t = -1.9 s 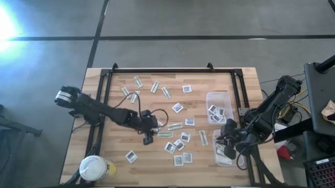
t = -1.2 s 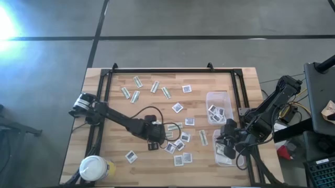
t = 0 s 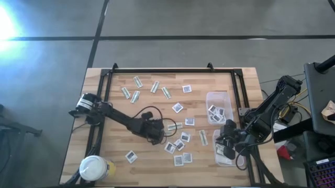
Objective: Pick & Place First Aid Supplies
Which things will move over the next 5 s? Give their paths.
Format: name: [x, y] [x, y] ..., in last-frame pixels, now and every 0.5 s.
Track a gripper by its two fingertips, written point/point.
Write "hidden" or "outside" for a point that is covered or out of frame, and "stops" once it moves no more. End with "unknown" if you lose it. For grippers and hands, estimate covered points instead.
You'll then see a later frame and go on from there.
square white wipe packet: hidden hidden [169, 128] [174, 135] [181, 144] [188, 147] [190, 146] [190, 147] [191, 145] [199, 131] [209, 113]
robot's left gripper: [155, 124]/[156, 128] [154, 125]/[154, 125] [160, 129]/[160, 129] [172, 140]/[172, 140] [178, 147]/[178, 147] [185, 151]/[185, 151] [187, 149]/[187, 149] [187, 149]/[187, 149] [188, 145]/[188, 146] [184, 135]/[184, 140] [176, 127]/[177, 132]
robot's right gripper: [216, 142]/[216, 140] [216, 142]/[216, 141] [215, 144]/[215, 142] [211, 151]/[210, 149] [207, 152]/[206, 147] [203, 151]/[201, 145] [195, 151]/[193, 146] [192, 149]/[191, 146] [193, 147]/[193, 147] [202, 132]/[202, 132] [213, 111]/[213, 111]

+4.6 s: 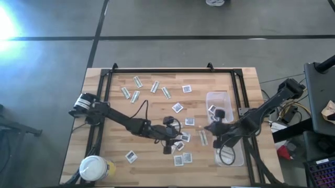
square white wipe packet: [200, 128] [211, 110] [218, 105] hidden hidden hidden [217, 111] stops
robot's left gripper: [182, 135]/[182, 140] [174, 125]/[175, 130] [166, 123]/[167, 128] [166, 123]/[167, 128] [166, 123]/[167, 128] [166, 125]/[167, 129] [164, 128]/[164, 132] [164, 134]/[164, 138] [164, 135]/[164, 140] [161, 135]/[162, 139] [161, 136]/[161, 140]
robot's right gripper: [205, 128]/[205, 128] [214, 107]/[214, 107] [220, 104]/[220, 104] [217, 108]/[217, 108] [217, 111]/[217, 111] [216, 112]/[217, 111] [215, 113]/[218, 110] [208, 132]/[208, 129] [201, 139]/[201, 135] [204, 136]/[204, 130] [204, 133]/[203, 128]

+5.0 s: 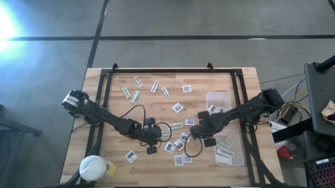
wrapped bandage strip: [203, 137] [203, 137] [203, 137] hidden hidden hidden [203, 136] hidden [219, 139] [223, 146] [223, 149]
robot's right gripper: [204, 133]/[203, 128] [204, 132]/[203, 128] [204, 133]/[203, 129] [202, 136]/[201, 132] [202, 135]/[201, 131] [202, 134]/[201, 131] [202, 132]/[202, 132] [205, 134]/[205, 134] [219, 131]/[219, 131] [229, 139]/[229, 139] [229, 142]/[229, 142]

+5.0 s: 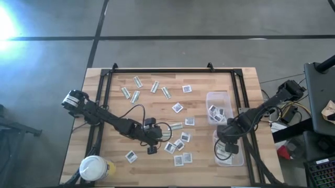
square white wipe packet: [179, 145] [179, 145] [179, 145] [179, 145] [179, 143] [180, 141] [180, 140] [180, 140] [185, 145] [190, 145] [191, 144]
robot's left gripper: [162, 136]/[162, 140] [165, 136]/[164, 142] [176, 141]/[174, 148] [180, 142]/[177, 149] [178, 138]/[176, 144] [177, 136]/[176, 139] [176, 138]/[176, 138] [177, 139]/[177, 139] [182, 144]/[182, 144] [186, 146]/[186, 146] [188, 145]/[188, 145]
robot's right gripper: [229, 142]/[229, 142] [229, 143]/[229, 139] [224, 140]/[225, 136] [223, 137]/[223, 134] [223, 137]/[223, 135] [223, 137]/[223, 135] [223, 137]/[223, 135] [219, 144]/[219, 142] [212, 150]/[211, 147] [200, 152]/[198, 147] [192, 150]/[190, 144]

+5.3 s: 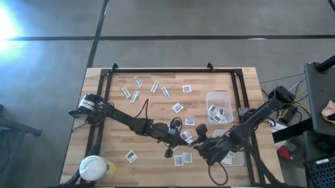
square white wipe packet: [191, 143] [193, 142] [203, 129] [210, 116] [214, 109] stops
robot's left gripper: [188, 144]/[188, 144] [189, 140]/[188, 141] [178, 126]/[179, 131] [162, 113]/[164, 118] [151, 102]/[153, 107] [145, 98]/[148, 102] [136, 97]/[140, 99] [133, 99]/[137, 101] [132, 99]/[136, 101] [131, 99]/[134, 101] [132, 101]/[132, 101]
robot's right gripper: [193, 147]/[192, 143] [194, 143]/[194, 143] [204, 132]/[204, 132] [213, 108]/[213, 108] [221, 105]/[221, 105] [220, 107]/[221, 105] stops

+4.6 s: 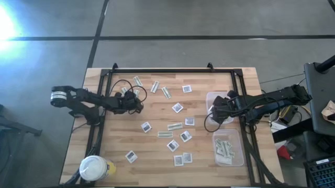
wrapped bandage strip: [135, 96] [135, 96] [139, 98] [139, 98] [139, 98] [139, 98] [139, 98] [141, 99] [141, 102] [148, 108] [156, 114]
robot's left gripper: [131, 99]/[134, 101] [132, 101]/[132, 101] [138, 104]/[138, 104] [140, 101]/[140, 101] [139, 101]/[141, 104] [136, 101]/[140, 105] [134, 103]/[137, 106] [136, 105]/[137, 105] [141, 104]/[141, 104] [146, 108]/[146, 108] [154, 116]/[154, 116]
robot's right gripper: [219, 107]/[221, 104] [218, 107]/[220, 104] [219, 107]/[220, 105] [219, 107]/[220, 105] [219, 107]/[220, 105] [219, 107]/[220, 105] [219, 107]/[220, 105] [219, 107]/[220, 105] [219, 110]/[220, 109] [216, 116]/[217, 114] [205, 131]/[206, 129]

